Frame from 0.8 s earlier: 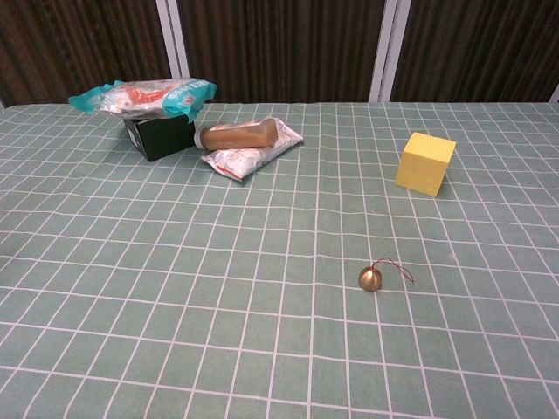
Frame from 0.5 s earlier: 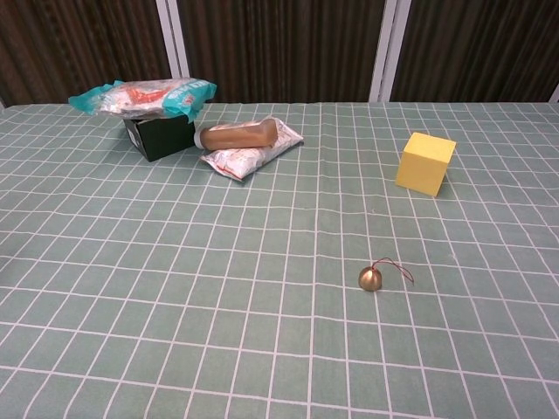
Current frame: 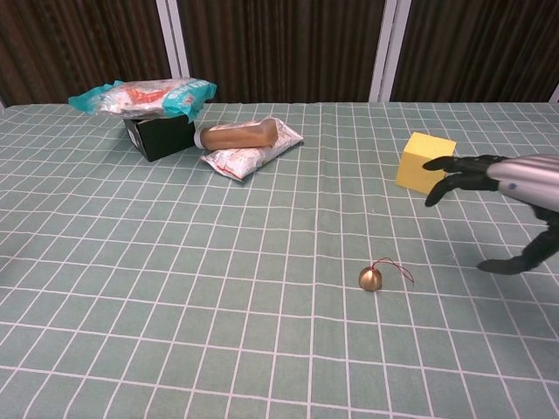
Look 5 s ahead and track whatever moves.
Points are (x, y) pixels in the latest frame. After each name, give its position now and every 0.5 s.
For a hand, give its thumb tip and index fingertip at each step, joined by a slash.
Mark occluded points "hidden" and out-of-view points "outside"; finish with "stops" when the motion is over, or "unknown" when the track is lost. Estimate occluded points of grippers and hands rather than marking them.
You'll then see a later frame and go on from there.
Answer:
small brass bell with red cord: (370, 278) (370, 278) (370, 278) (370, 278) (370, 278) (366, 276) (375, 253) (370, 253) (368, 261) (372, 272) (377, 279)
right robot hand: (479, 266)/(428, 204) (428, 270)/(395, 229) (386, 274)/(369, 252) (379, 273)/(369, 260) (374, 270)/(371, 264) (371, 267)/(372, 263) (374, 243)/(374, 238) (370, 242)/(370, 237) (371, 252)/(372, 247) (376, 261)/(375, 257) (380, 264)/(376, 264)

